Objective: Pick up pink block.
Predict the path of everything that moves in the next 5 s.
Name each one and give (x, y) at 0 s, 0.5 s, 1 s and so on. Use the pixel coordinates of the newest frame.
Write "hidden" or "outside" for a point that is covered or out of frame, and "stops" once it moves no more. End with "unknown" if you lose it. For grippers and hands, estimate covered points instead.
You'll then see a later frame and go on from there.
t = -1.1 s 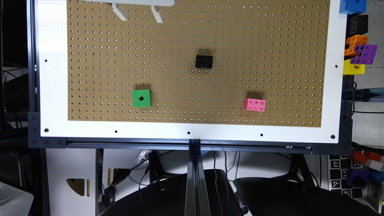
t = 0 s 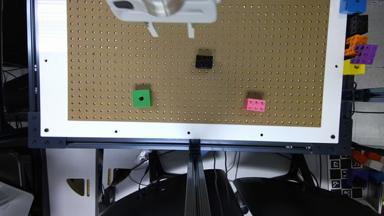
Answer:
gripper: (173, 31) (198, 59) (222, 77) (249, 91) (263, 95) (261, 95) (255, 97) (257, 102) (254, 105) stops

